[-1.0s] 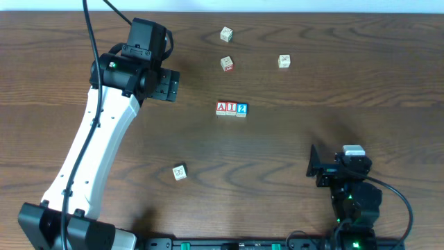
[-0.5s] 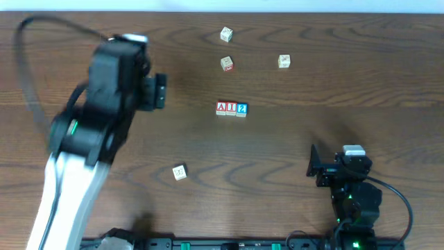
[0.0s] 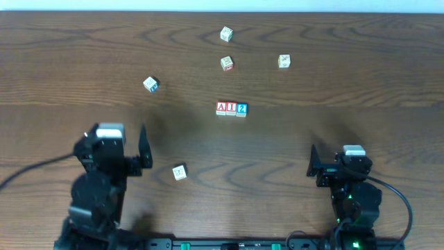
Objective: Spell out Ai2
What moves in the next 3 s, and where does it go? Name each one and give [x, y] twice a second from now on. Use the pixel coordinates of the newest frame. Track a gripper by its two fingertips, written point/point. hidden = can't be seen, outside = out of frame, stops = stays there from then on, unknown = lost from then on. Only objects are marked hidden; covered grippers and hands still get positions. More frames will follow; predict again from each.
robot's left gripper: [99, 122]/[142, 124] [100, 145]/[140, 145] [110, 134]/[148, 136] [107, 135]/[145, 136] [112, 140]/[148, 141] stops

